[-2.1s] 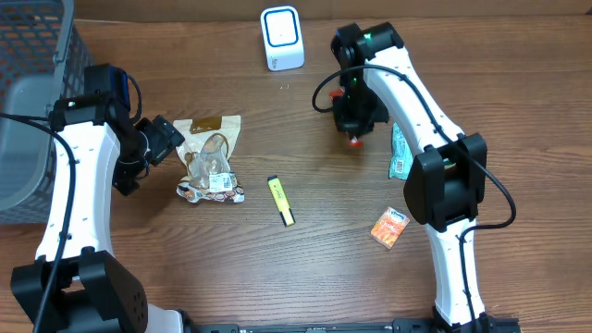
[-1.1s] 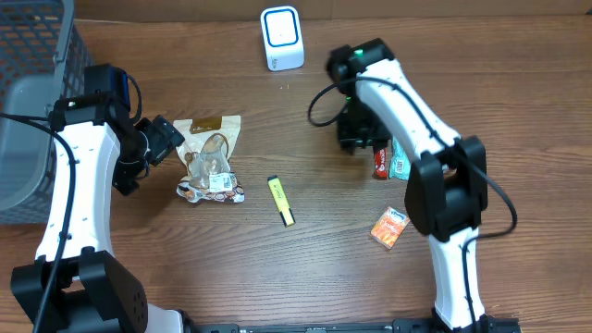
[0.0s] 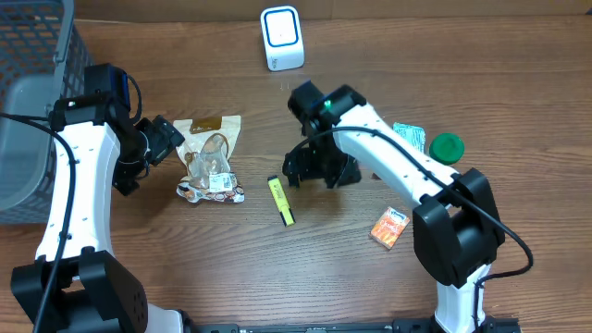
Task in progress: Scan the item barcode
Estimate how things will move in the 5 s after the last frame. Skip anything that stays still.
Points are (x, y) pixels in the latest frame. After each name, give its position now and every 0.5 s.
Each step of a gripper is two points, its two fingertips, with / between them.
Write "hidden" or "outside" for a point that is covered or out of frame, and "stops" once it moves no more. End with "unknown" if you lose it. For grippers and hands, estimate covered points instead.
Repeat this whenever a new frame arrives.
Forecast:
yellow highlighter: (281, 201) (281, 201) (282, 201) (283, 202) (284, 203) (284, 197) (281, 191) (281, 187) stops
robot's right gripper: (295, 190)/(336, 185) (281, 211)/(302, 207) (272, 218)/(291, 210) (280, 217)/(295, 211) (284, 219)/(296, 215) (287, 209)/(295, 206) (276, 194)/(282, 192) (272, 188)/(287, 185) (277, 192)/(291, 190) (281, 193)/(286, 192) (286, 188)/(291, 188)

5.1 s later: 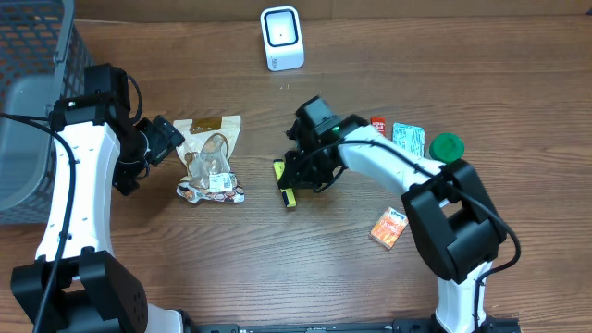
yellow highlighter: (284, 183) (290, 160) (302, 142) (305, 148) (300, 170) (297, 150) (281, 79) (296, 30) (339, 17) (378, 22) (396, 45)
robot's right gripper: (284, 187)/(288, 187) (291, 162)/(292, 163) (312, 142)/(311, 143) (307, 149)/(308, 149) (305, 177)/(309, 177) (294, 152)/(298, 152) (282, 79)/(283, 84) (295, 28)/(293, 32) (337, 9)/(333, 11) (392, 16)/(385, 14) (382, 41)/(377, 37)

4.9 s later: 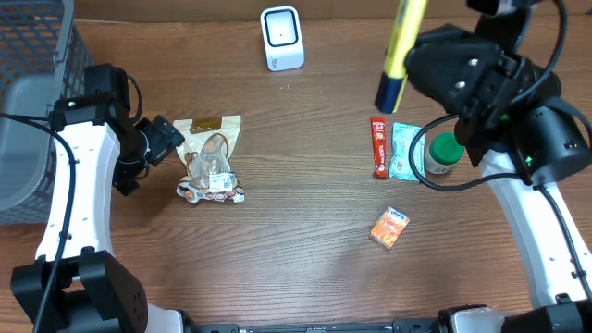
yellow highlighter: (403, 44) (367, 50) (331, 55) (302, 51) (286, 33) (281, 39) (330, 60) (371, 92) (377, 152) (362, 164) (362, 164)
robot's right gripper: (402, 51)/(395, 46) (343, 68)/(345, 72) (311, 112)/(314, 114) (299, 23)/(304, 23) (289, 46)/(294, 45) (284, 53)/(289, 51) (294, 65)/(299, 65) (371, 92)/(378, 92) (373, 159)/(392, 160) (356, 146)/(384, 148) (275, 132)/(310, 132)

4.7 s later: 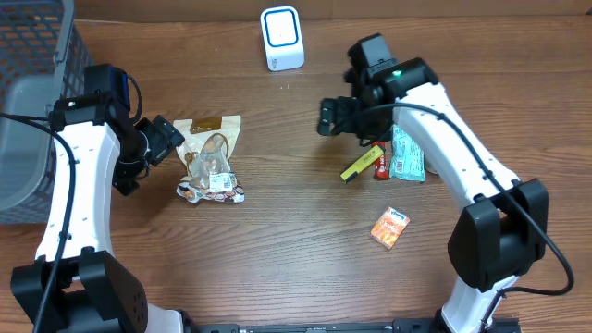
beige snack pouch with clear window: (209, 159) (209, 159) (209, 159) (209, 159) (209, 159) (209, 159) (209, 159) (209, 159) (247, 153) (255, 151) (245, 157)
robot's right gripper: (322, 131)/(363, 134) (250, 142)/(285, 139) (232, 165)/(266, 158) (232, 166)/(268, 160) (235, 171)/(270, 164) (235, 171)/(271, 164) (222, 165)/(255, 158) (209, 168)/(237, 160) (254, 168)/(276, 165) (276, 149)/(295, 150) (286, 163)/(301, 164)

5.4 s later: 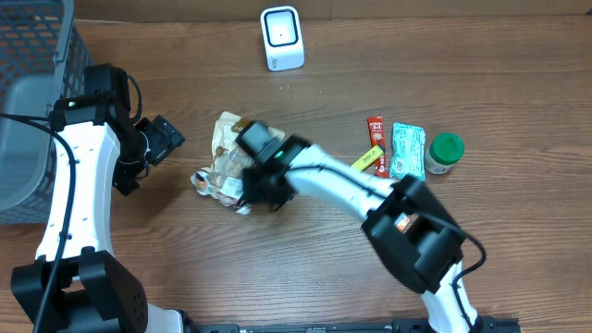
beige snack pouch with clear window: (236, 163) (245, 165) (254, 168) (261, 171) (260, 177) (260, 177) (260, 177) (258, 177) (254, 177) (250, 178) (250, 182)
robot's left gripper: (142, 183)/(176, 148) (142, 183)/(176, 148) (142, 183)/(176, 148) (142, 183)/(176, 148) (142, 182)/(176, 148) (156, 177)/(192, 145) (210, 177)/(210, 177) (219, 187)/(220, 187) (220, 187)/(220, 187) (219, 186)/(219, 186) (189, 141)/(194, 139)
robot's right gripper: (250, 198)/(264, 198) (218, 170)/(244, 163) (224, 143)/(257, 130) (277, 169)/(303, 166) (272, 173)/(311, 170) (275, 162)/(313, 163) (277, 166)/(310, 167) (273, 173)/(306, 173) (264, 176)/(289, 178) (264, 179)/(272, 179) (265, 182)/(272, 182)

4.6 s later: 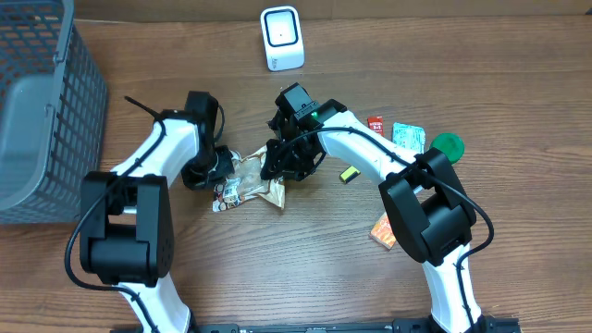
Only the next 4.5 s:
beige snack pouch with clear window: (249, 179) (250, 183) hidden hidden hidden (296, 28) (297, 38) (286, 43) (279, 46) (292, 66)
robot's left gripper: (216, 184)/(216, 184) (177, 143)/(190, 138) (146, 147)/(188, 134) stops
robot's right gripper: (264, 179)/(272, 179) (266, 182)/(272, 182) (264, 156)/(269, 156) (267, 59)/(272, 54) outside outside (292, 16)/(296, 11) (280, 29)/(284, 24) (270, 35)/(273, 29) (289, 34)/(295, 30)

